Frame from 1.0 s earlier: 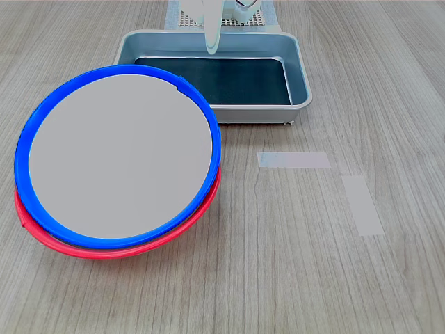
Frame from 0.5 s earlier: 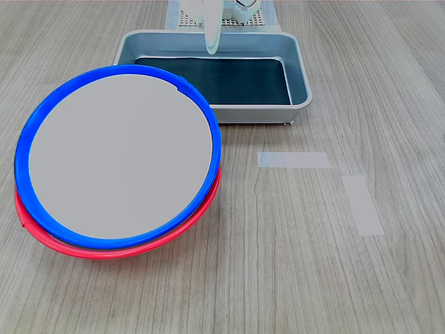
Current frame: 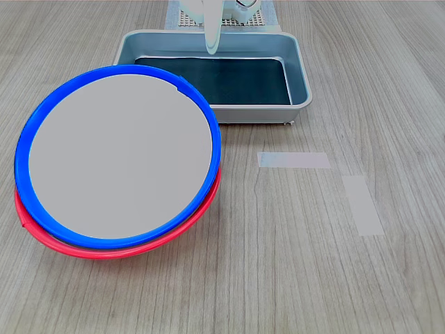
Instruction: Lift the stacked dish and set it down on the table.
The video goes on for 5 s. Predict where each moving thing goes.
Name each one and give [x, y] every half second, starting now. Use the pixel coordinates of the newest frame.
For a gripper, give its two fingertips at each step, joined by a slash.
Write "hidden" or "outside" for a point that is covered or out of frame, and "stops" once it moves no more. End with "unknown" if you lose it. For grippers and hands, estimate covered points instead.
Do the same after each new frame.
blue-rimmed white dish: [118, 157] [118, 157] [118, 157] [118, 156] [160, 136] [243, 125] [285, 149] [327, 173] [343, 182] [341, 181] [339, 181]
white robot gripper: [212, 54]/[211, 48] [212, 51]/[212, 45] [168, 32]/[162, 24] [151, 69]/[142, 73] [171, 62]/[165, 68] [224, 51]/[224, 54] [247, 80]/[254, 83] [271, 109]/[283, 113] [268, 106]/[280, 109] [248, 83]/[255, 81] [228, 59]/[230, 53]

